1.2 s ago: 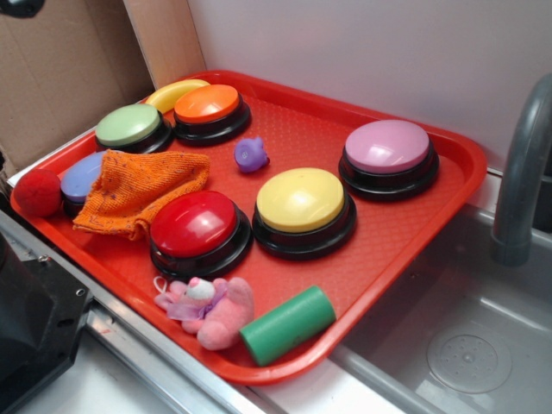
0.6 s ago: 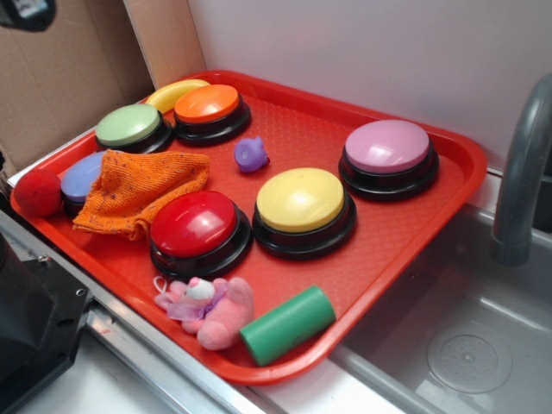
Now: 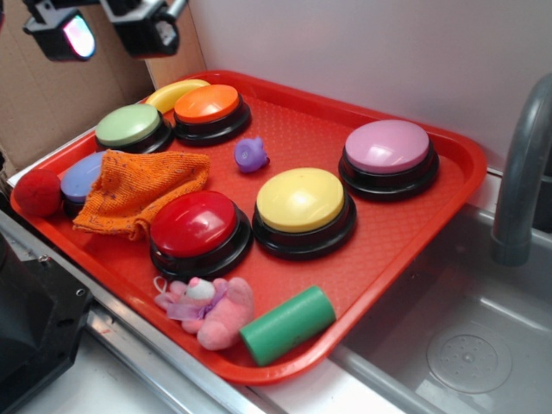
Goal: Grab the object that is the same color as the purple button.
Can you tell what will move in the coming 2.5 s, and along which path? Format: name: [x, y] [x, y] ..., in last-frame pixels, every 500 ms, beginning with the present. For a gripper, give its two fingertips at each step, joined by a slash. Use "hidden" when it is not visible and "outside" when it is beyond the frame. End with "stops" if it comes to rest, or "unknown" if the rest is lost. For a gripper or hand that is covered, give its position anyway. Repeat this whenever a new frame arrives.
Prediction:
small purple rubber duck: [251, 154] [251, 154] [251, 154] [251, 154] [237, 113] [223, 73]
robot's right gripper: [93, 63]/[159, 57] [165, 107]/[229, 97] [210, 153]/[269, 144] [230, 170]/[286, 164] [233, 158]/[275, 154] [205, 73]/[248, 74]

